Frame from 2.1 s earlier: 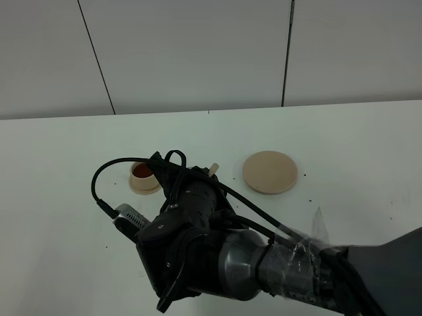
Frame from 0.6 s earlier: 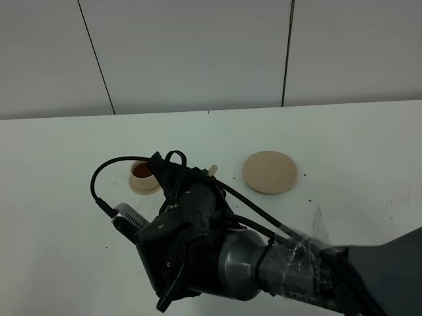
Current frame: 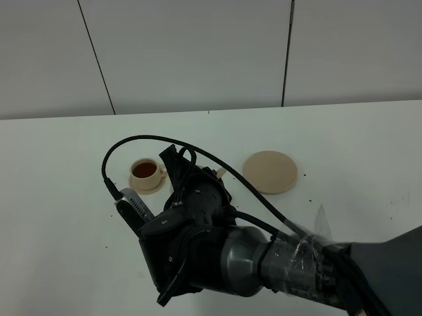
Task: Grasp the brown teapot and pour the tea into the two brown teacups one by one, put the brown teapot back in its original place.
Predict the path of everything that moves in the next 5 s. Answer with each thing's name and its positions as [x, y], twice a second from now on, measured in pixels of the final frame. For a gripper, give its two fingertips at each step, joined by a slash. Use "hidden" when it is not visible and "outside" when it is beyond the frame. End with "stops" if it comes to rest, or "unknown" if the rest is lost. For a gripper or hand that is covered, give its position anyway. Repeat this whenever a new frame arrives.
brown teapot: [194, 188] [193, 178] hidden [206, 175] [195, 192] [199, 195] [203, 183] [200, 184] [203, 196] [226, 184] [256, 163]
black robot gripper: [214, 182]/[212, 172] [215, 181]/[214, 171] [217, 183]/[221, 175] [227, 189]/[234, 182] [220, 205]/[226, 198] [222, 206]/[228, 200] [226, 195]/[232, 188] [225, 194]/[231, 187] [229, 198]/[233, 191] [251, 186]/[256, 179] [279, 171]/[285, 165]

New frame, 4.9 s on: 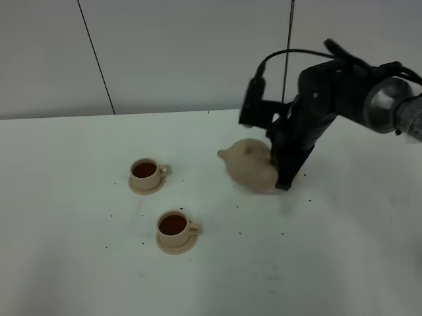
brown teapot: [252, 165] [270, 157] [270, 160] stops
black robot gripper: [275, 172]/[280, 166] [293, 168]/[299, 162] [292, 172]/[298, 167] [291, 175]/[300, 169] [296, 177]/[318, 171] [339, 165]/[371, 150] outside outside outside outside outside

